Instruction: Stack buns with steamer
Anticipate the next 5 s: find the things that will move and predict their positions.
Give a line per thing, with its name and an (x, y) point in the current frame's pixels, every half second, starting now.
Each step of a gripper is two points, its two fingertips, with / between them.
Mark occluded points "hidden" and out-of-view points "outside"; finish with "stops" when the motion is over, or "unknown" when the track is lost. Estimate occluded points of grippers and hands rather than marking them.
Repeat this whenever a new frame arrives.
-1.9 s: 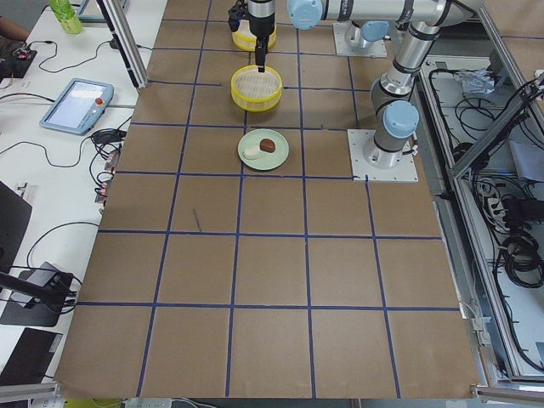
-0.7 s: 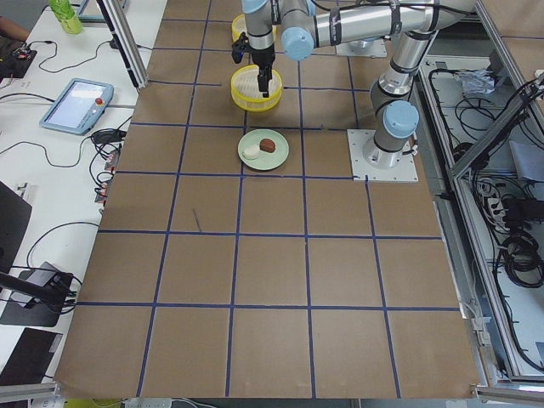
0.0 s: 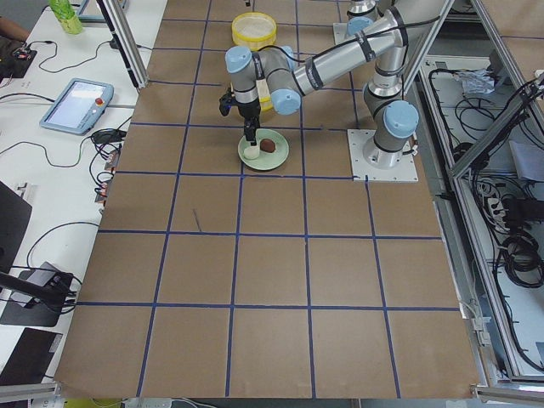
white bun: (252, 153) (252, 153) (252, 153) (252, 153) (250, 155) (249, 128) (249, 101) (248, 83) (249, 88) hidden hidden
yellow steamer tier: (253, 31) (253, 29) (253, 26) (253, 23) (254, 13) (251, 18) (249, 23) (247, 27) (248, 30) (251, 48) (253, 62)
left gripper: (253, 145)/(249, 140) (252, 151)/(247, 145) (250, 157)/(246, 150) (248, 162)/(244, 155) (249, 158)/(243, 152) (250, 131)/(245, 125) (250, 103)/(246, 97) (251, 83)/(248, 77) (252, 91)/(249, 85) (256, 116)/(252, 111) (260, 136)/(256, 130)
right gripper: outside outside outside (254, 10)/(253, 6) outside outside outside outside outside outside (260, 48)/(258, 42)

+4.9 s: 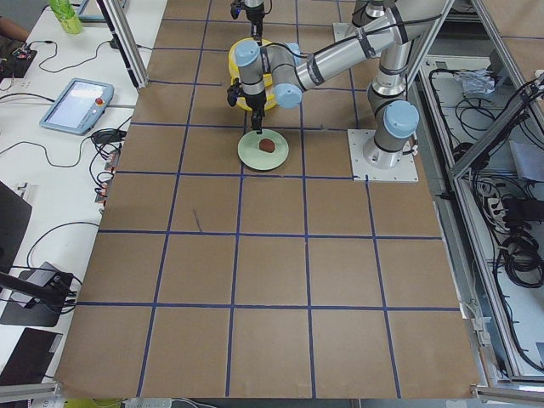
brown bun: (267, 145) (264, 145) (261, 145) (253, 128) (244, 107) (239, 93) (240, 87) (248, 81) (255, 75) stops
yellow steamer tier: (252, 60) (254, 66) (256, 72) stops
left gripper: (259, 134)/(255, 128) (262, 141)/(257, 135) (265, 149)/(260, 142) (258, 133)/(253, 126) (249, 113)/(246, 106) (244, 99)/(241, 92) (245, 90)/(243, 83) (251, 79)/(249, 73) (256, 69)/(255, 63) (250, 70)/(249, 64) (243, 72)/(242, 65)
right gripper: (259, 46)/(258, 41) (261, 51)/(259, 46) (262, 57)/(260, 52) outside outside outside outside outside outside outside outside

